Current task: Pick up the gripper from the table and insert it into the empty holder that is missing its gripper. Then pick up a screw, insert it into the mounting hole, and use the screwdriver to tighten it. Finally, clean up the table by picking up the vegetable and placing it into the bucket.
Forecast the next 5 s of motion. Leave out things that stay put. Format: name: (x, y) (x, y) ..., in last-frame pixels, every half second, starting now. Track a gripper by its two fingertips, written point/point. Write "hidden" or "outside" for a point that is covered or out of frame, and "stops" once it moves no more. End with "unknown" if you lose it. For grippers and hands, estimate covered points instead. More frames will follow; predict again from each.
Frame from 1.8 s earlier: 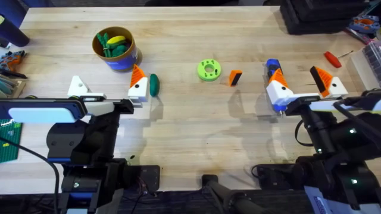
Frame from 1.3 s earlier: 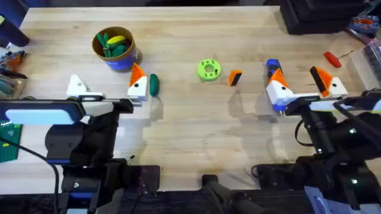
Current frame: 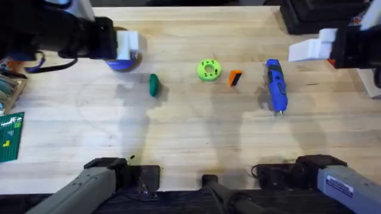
green toy cucumber: (154, 85) (154, 85) (154, 85) (154, 85) (154, 85) (152, 85) (149, 85) stops
left gripper: (74, 51)/(137, 57) (80, 55)/(140, 61) (99, 63)/(155, 72) (115, 76)/(163, 83) (126, 84)/(167, 89) (139, 84)/(161, 90) (142, 83)/(158, 90) (131, 58)/(152, 64) (107, 46)/(131, 52) (83, 46)/(143, 52) (73, 38)/(140, 37)

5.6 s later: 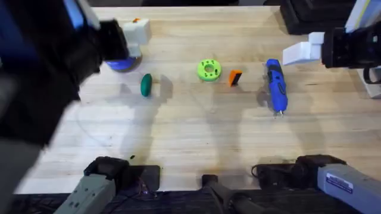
left gripper: (61, 29)/(136, 19) (67, 59)/(133, 48) (98, 68)/(156, 68) (128, 71)/(179, 91) (149, 81)/(192, 114) (157, 86)/(195, 127) stops

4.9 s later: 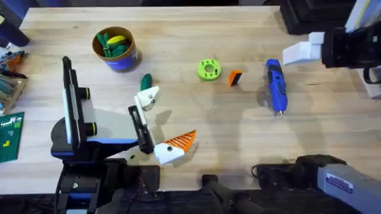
orange and black gripper fingertip: (235, 78) (235, 78) (235, 78) (235, 78) (235, 78) (235, 78) (235, 78) (236, 78) (243, 72) (239, 55) (223, 53)
right gripper: (289, 62)/(327, 63) (286, 64)/(324, 65) (254, 67)/(289, 64) (223, 71)/(254, 64) (222, 74)/(253, 69) (222, 77)/(250, 74) (229, 78)/(244, 76) (233, 79)/(240, 78) (241, 72)/(248, 72) (236, 54)/(241, 58) (221, 52)/(224, 60)

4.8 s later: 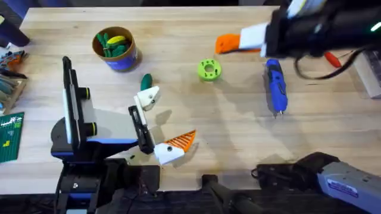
orange and black gripper fingertip: (233, 45) (208, 67) (199, 79) (189, 90) (184, 95) (181, 96) (178, 98) (175, 99) (172, 99) (169, 98) (165, 99)
right gripper: (228, 43)/(232, 51) (210, 66)/(212, 73) (201, 78)/(204, 84) (193, 88)/(197, 95) (188, 92)/(192, 99) (185, 94)/(189, 101) (182, 95)/(185, 102) (179, 96)/(182, 103) (175, 96)/(179, 103) (173, 96)/(176, 103) (170, 96)/(173, 104)

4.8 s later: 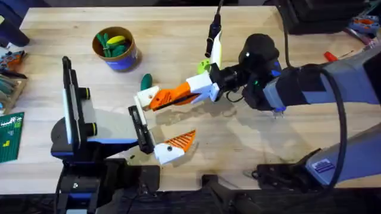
orange and black gripper fingertip: (167, 99) (163, 98) (160, 98) stops
left gripper: (158, 86)/(196, 130) (158, 86)/(196, 129) (158, 86)/(195, 129) (158, 86)/(195, 128) (158, 86)/(195, 128) (158, 86)/(195, 129) (158, 86)/(195, 129) (163, 88)/(195, 129) (180, 96)/(196, 130) stops
right gripper: (171, 97)/(174, 104) (168, 96)/(172, 103) (166, 95)/(169, 102) (164, 94)/(168, 101) (164, 95)/(167, 102) (164, 96)/(167, 103) (164, 96)/(168, 103) (163, 95)/(168, 104) (164, 89)/(172, 104) (181, 77)/(189, 95) (197, 69)/(210, 82)

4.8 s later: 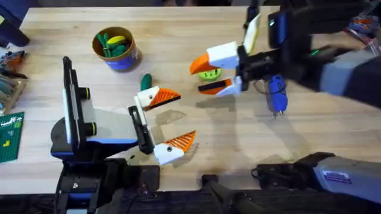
small black screw: (216, 71) (216, 71) (216, 71) (216, 71) (216, 71) (216, 71) (216, 71) (216, 71) (216, 71) (215, 59) (214, 44)
right gripper: (191, 71)/(199, 90) (206, 67)/(228, 70) (214, 66)/(244, 55) (211, 72)/(232, 58) (211, 74)/(227, 62) (211, 75)/(224, 66) (212, 74)/(222, 67) (213, 75)/(221, 69) (215, 73)/(218, 71) (214, 60)/(218, 58) (214, 43)/(218, 42)

